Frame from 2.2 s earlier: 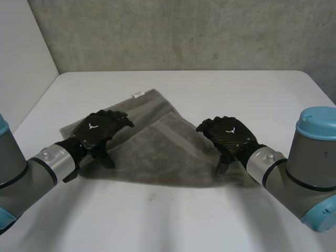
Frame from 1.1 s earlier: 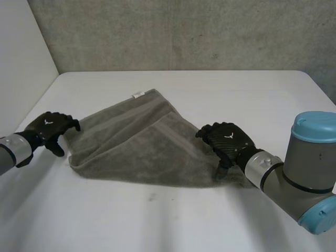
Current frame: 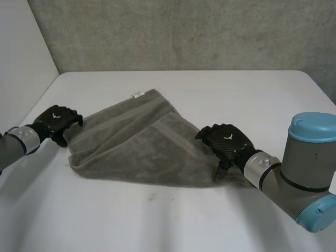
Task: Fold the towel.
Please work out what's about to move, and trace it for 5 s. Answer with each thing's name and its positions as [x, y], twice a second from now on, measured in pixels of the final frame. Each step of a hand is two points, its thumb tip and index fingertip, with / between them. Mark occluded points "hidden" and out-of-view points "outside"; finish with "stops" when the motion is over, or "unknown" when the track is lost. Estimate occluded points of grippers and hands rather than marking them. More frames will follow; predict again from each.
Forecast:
gray towel: [156, 146] [157, 146] [157, 146] [155, 147] [150, 146] [144, 145] [144, 146] [145, 133] [163, 85] [172, 89] [165, 81]
left black robot hand: [65, 145]/[81, 124] [72, 142]/[86, 128] [75, 130]/[83, 123] [66, 121]/[72, 115] [63, 101]/[69, 96] [62, 82]/[69, 77] [61, 83]/[67, 79] [53, 79]/[59, 74] outside [93, 38]/[100, 30] [89, 50]/[94, 43]
right black robot hand: [218, 178]/[197, 138] [218, 179]/[197, 138] [218, 179]/[197, 138] [215, 161]/[192, 123] [185, 159]/[160, 123] [151, 161]/[125, 131] [140, 151]/[128, 142] [163, 106]/[151, 99] outside [243, 23]/[234, 11] [242, 48]/[232, 38]

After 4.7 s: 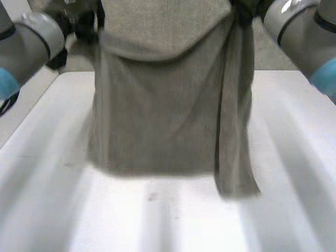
gray towel: [171, 108] [160, 61] [168, 107] [172, 134] [172, 135] [173, 134] [180, 130] [194, 152] [199, 153] [197, 150] [203, 149]
left black robot hand: [93, 38]/[100, 30] [85, 60]/[90, 52] [91, 112]/[96, 104] [94, 143]/[99, 135] [95, 144]/[100, 137] [94, 146]/[99, 138] [83, 155]/[89, 146] [83, 171]/[93, 162] [102, 141]/[110, 133] [106, 126]/[120, 108] [106, 125]/[125, 97]
right black robot hand: [243, 23]/[234, 11] [242, 68]/[230, 59] [245, 121]/[218, 96] [240, 151]/[209, 122] [223, 146]/[204, 131] [229, 142]/[215, 132] [298, 130]/[284, 115] [329, 155]/[314, 139] [307, 141]/[297, 125] [300, 118]/[290, 90] [304, 105]/[294, 70]

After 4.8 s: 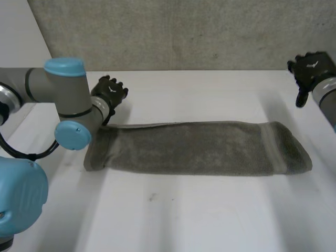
gray towel: [196, 148] [213, 151] [230, 153] [247, 155] [225, 158] [211, 157] [202, 154] [214, 158] [215, 159] [205, 158] [196, 157]
left black robot hand: [106, 122]/[125, 96] [106, 131]/[126, 99] [107, 139]/[127, 101] [107, 148]/[129, 104] [116, 149]/[139, 103] [122, 149]/[145, 102] [125, 150]/[148, 100] [128, 140]/[149, 88] [136, 147]/[155, 95] [137, 148]/[155, 95] [135, 147]/[151, 93]
right black robot hand: [299, 105]/[290, 67] [310, 106]/[300, 74] [321, 107]/[311, 82] [332, 109]/[322, 89] [264, 148]/[243, 114] [220, 162]/[196, 128] [190, 159]/[170, 136] [221, 162]/[203, 122] [269, 180]/[255, 142] [247, 166]/[229, 133] [204, 165]/[181, 137]

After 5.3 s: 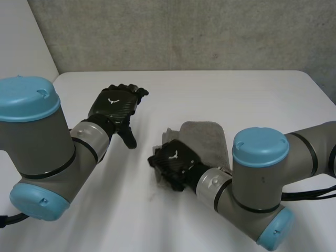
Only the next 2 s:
gray towel: [193, 156] [193, 156] [192, 156] [184, 157] [171, 165]
left black robot hand: [132, 146]/[148, 93] [138, 140]/[153, 86] [175, 154]/[193, 111] [167, 175]/[178, 152] [155, 180]/[163, 160]
right black robot hand: [175, 187]/[150, 162] [184, 194]/[156, 149] [245, 189]/[225, 140] [237, 168]/[221, 125] [199, 173]/[185, 133]

